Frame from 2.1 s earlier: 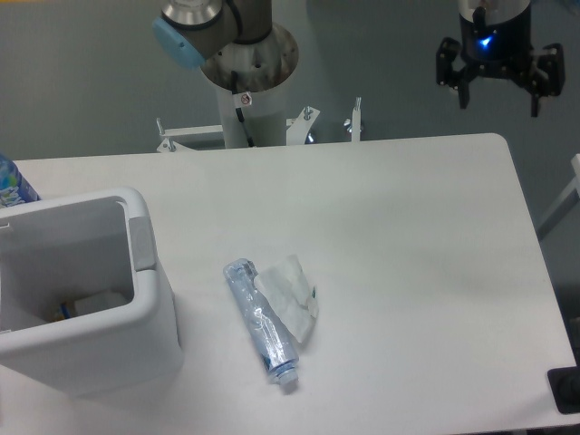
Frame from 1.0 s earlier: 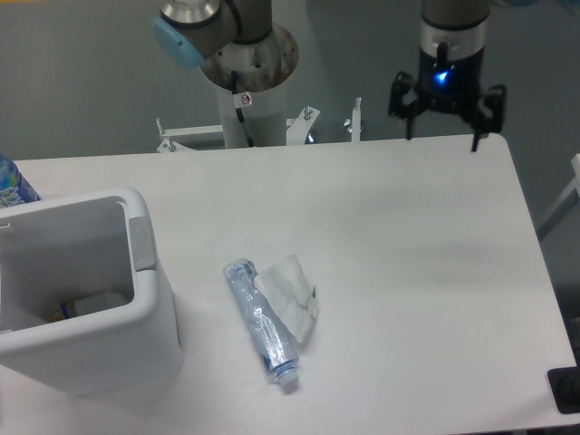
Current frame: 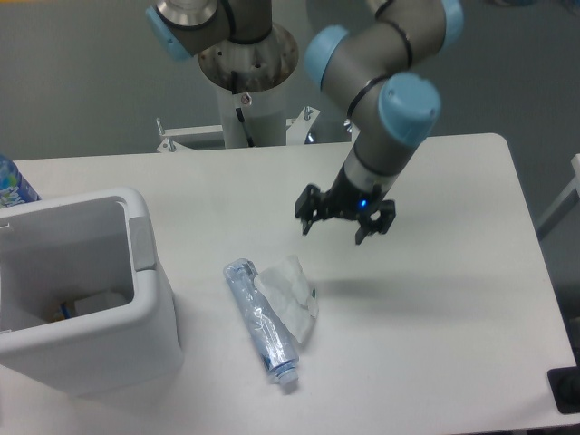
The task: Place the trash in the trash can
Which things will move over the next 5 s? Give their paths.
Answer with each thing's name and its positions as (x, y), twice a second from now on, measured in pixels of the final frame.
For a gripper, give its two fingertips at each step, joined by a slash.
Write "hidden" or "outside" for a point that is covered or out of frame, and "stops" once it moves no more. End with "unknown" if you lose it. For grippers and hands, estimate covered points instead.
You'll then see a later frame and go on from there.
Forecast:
crumpled white wrapper: (290, 296) (290, 296) (292, 297) (295, 298) (319, 316) (321, 338) (244, 328) (129, 284) (26, 246) (32, 261) (92, 303)
gripper: (354, 240)/(305, 230) (337, 269)/(289, 267) (313, 273)/(311, 273) (315, 274)/(315, 274) (343, 290)/(343, 290) (359, 311)/(359, 311) (265, 280)/(265, 280) (117, 227)/(117, 227) (54, 210)/(54, 210) (78, 226)/(49, 221) (147, 229)/(89, 222)

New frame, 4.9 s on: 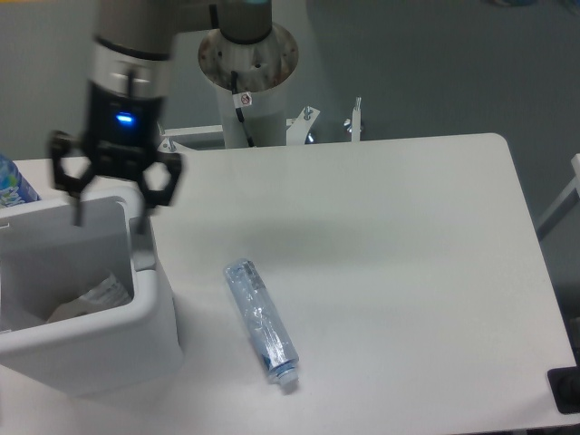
gripper: (127, 227)/(69, 218) (287, 281)/(235, 285) (348, 329)/(296, 343) (348, 347)/(300, 362) (324, 361)/(282, 373) (313, 375)/(271, 389) (313, 375)/(273, 390) (312, 380)/(279, 394) (309, 380)/(279, 393) stops

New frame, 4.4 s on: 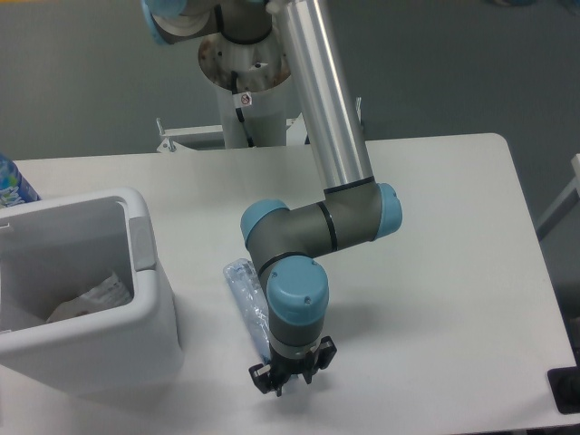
clear plastic bottle: (262, 322) (262, 322) (262, 322) (268, 322) (291, 327) (304, 324) (299, 311) (236, 299) (157, 288) (77, 276) (72, 278)
gripper: (308, 379)/(278, 391) (306, 380)/(280, 390) (303, 382)/(283, 390) (306, 384)/(290, 391) (324, 382)/(310, 388) (401, 400)/(383, 408) (385, 355)/(360, 362) (229, 314)/(195, 317) (29, 309)/outside (56, 316)/outside (128, 301)/(27, 294)

